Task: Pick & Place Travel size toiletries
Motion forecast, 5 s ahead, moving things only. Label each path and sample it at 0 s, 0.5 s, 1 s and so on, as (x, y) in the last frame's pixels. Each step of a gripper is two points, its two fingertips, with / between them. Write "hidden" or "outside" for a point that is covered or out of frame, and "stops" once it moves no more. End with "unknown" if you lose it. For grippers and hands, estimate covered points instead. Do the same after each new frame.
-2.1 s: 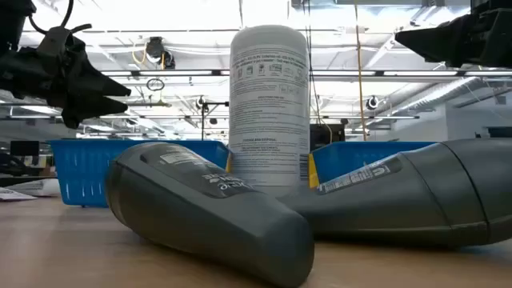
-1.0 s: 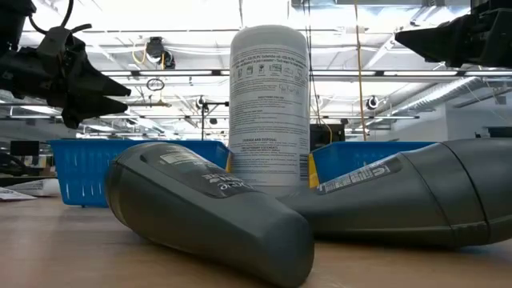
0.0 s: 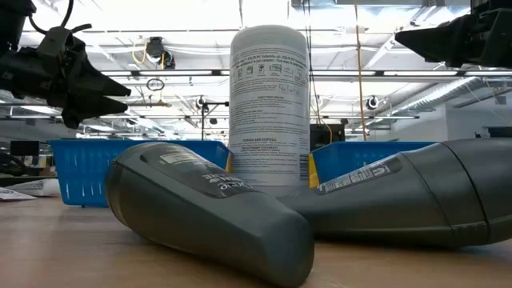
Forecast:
robot's left gripper: (130, 107)/(130, 93) (131, 105)/(130, 93) (132, 98)/(132, 83) (134, 90)/(133, 73) (134, 90)/(136, 72) (138, 94)/(141, 77) (140, 90)/(143, 72) stops
robot's right gripper: (398, 45)/(396, 46) (400, 36)/(397, 38) (405, 20)/(402, 25) (383, 43)/(383, 47) (391, 92)/(398, 95) (380, 125)/(394, 129) (380, 149)/(397, 150) (384, 170)/(405, 171) (382, 182)/(402, 185) (391, 184)/(409, 185) (391, 184)/(406, 185)

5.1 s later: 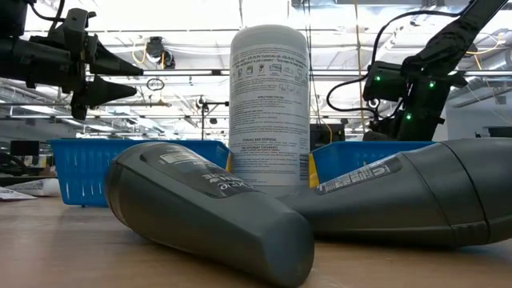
gray tube with black cap: hidden hidden hidden (352, 114) (336, 69) (333, 42) hidden hidden hidden hidden hidden
robot's left gripper: (140, 90)/(143, 72) (140, 90)/(143, 72) (139, 90)/(143, 73) (142, 81)/(145, 61) (148, 84)/(150, 64) (171, 41)/(170, 16) outside outside (247, 3)/outside outside outside
robot's right gripper: (392, 184)/(406, 184) (394, 184)/(402, 184) (383, 162)/(391, 164) (356, 110)/(361, 115) (353, 81)/(354, 90) (340, 34)/(338, 46) (303, 20)/(304, 26) (294, 15)/(296, 17) (293, 17)/(296, 20) (294, 19)/(296, 21) (296, 21)/(299, 25)

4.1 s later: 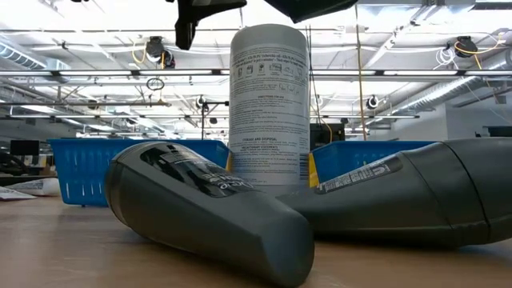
gray tube with black cap: hidden hidden hidden (196, 16) (174, 74) (163, 109) (160, 127) hidden hidden hidden hidden
robot's left gripper: (248, 0)/outside outside outside (167, 2)/(167, 2) (155, 70)/(155, 70) (153, 95)/(153, 95) (154, 104)/(155, 103) (155, 107)/(165, 101) (149, 111)/(157, 102) (73, 39)/outside outside

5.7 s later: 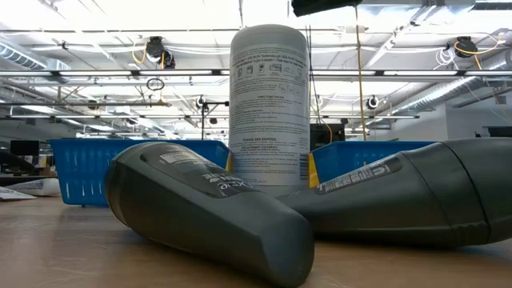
dark flat sachet: hidden hidden hidden hidden hidden hidden hidden (117, 28) (168, 68) (179, 107) hidden
robot's left gripper: outside outside outside outside outside outside outside (93, 12)/outside (163, 88)/(163, 82) (169, 118)/(172, 115) (169, 120)/(172, 117)

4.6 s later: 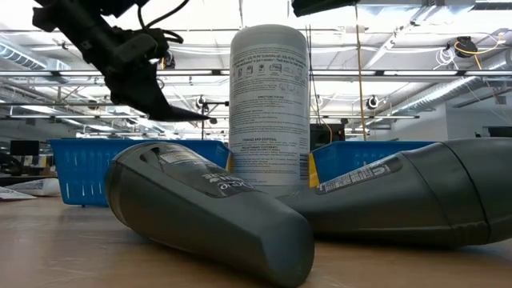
robot's left gripper: (170, 119)/(172, 116) (169, 120)/(172, 116) (168, 121)/(173, 115) (134, 141)/(143, 141) (113, 149)/(123, 151) (99, 156)/(109, 159) (93, 167)/(103, 171) (94, 174)/(103, 178) (98, 177)/(108, 180) (103, 178)/(103, 178) (109, 170)/(109, 170)

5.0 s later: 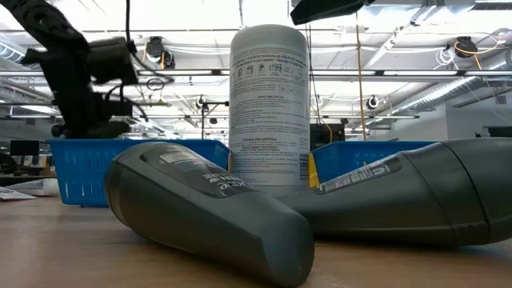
robot's left gripper: (109, 170)/(109, 170) (140, 97)/(140, 97) (170, 17)/(170, 17) outside outside outside outside outside outside outside outside
robot's right gripper: (294, 19)/(296, 22) (291, 13)/(294, 18) outside outside outside outside outside outside outside outside outside

